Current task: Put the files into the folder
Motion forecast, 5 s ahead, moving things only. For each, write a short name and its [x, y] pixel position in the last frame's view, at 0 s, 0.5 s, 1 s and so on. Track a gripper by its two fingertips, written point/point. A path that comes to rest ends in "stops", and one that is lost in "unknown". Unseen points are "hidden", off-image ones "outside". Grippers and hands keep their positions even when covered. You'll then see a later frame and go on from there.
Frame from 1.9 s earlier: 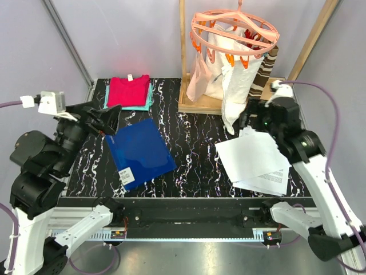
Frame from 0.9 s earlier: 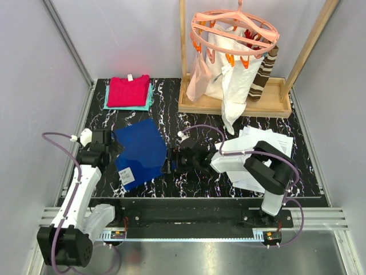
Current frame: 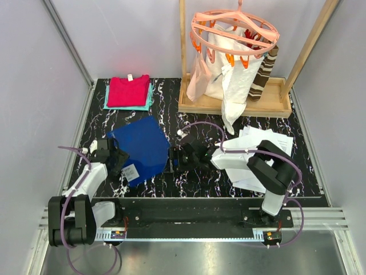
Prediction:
blue folder: [142, 151] [149, 146] [149, 145] [149, 145] [149, 144] [149, 144] [146, 141] [143, 141] [143, 144] [144, 147] [159, 147]
robot's left gripper: [122, 168]/[128, 158] [148, 172]/[153, 166] [153, 172]/[158, 166] [153, 172]/[158, 166] [154, 171]/[159, 165] [154, 171]/[159, 165] [143, 175]/[155, 163] [122, 140]/[133, 120] [125, 141]/[137, 122] [128, 138]/[139, 126] [129, 144]/[129, 144]
robot's right gripper: [164, 170]/[176, 170] [181, 161]/[188, 167] [175, 162]/[178, 166] [172, 158]/[174, 162] [173, 161]/[176, 165] [172, 160]/[174, 163] [168, 155]/[168, 155] [164, 157]/[164, 157] [167, 161]/[167, 161] [165, 165]/[165, 165] [167, 173]/[182, 160]

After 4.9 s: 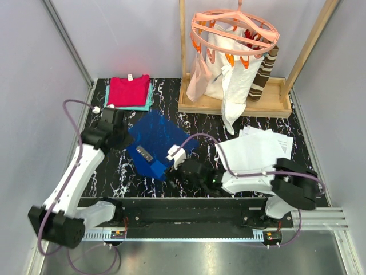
blue folder: [159, 146] [160, 151] [159, 152] [158, 153] [157, 154] [159, 155] stops
robot's left gripper: [130, 142]/[130, 142] [131, 145]/[131, 145] [131, 141]/[132, 141] [99, 154]/[116, 147] [97, 138]/[115, 129] [126, 147]/[135, 140] [124, 163]/[134, 154] [146, 154]/[153, 149] [150, 156]/[155, 152] [151, 156]/[156, 152] [155, 163]/[157, 162]
robot's right gripper: [164, 174]/[176, 162] [182, 148]/[198, 143] [162, 147]/[172, 146] [154, 151]/[162, 151] [137, 163]/[144, 161] [149, 158]/[158, 157] [178, 154]/[187, 154] [168, 153]/[172, 155] [164, 158]/[166, 160] stops

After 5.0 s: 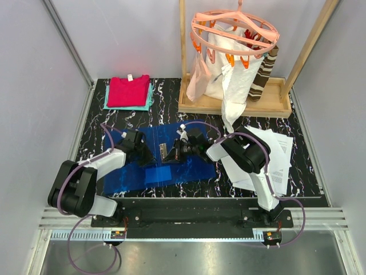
robot's right gripper: [163, 161]/[163, 161] [164, 159]/[164, 159] [164, 158]/[164, 158] [166, 157]/[167, 157] [160, 157]/[162, 158] [161, 159]/[161, 159] [163, 159]/[163, 159] [164, 160]/[164, 160] [163, 157]/[163, 157] [167, 158]/[167, 158] [160, 145]/[171, 148]

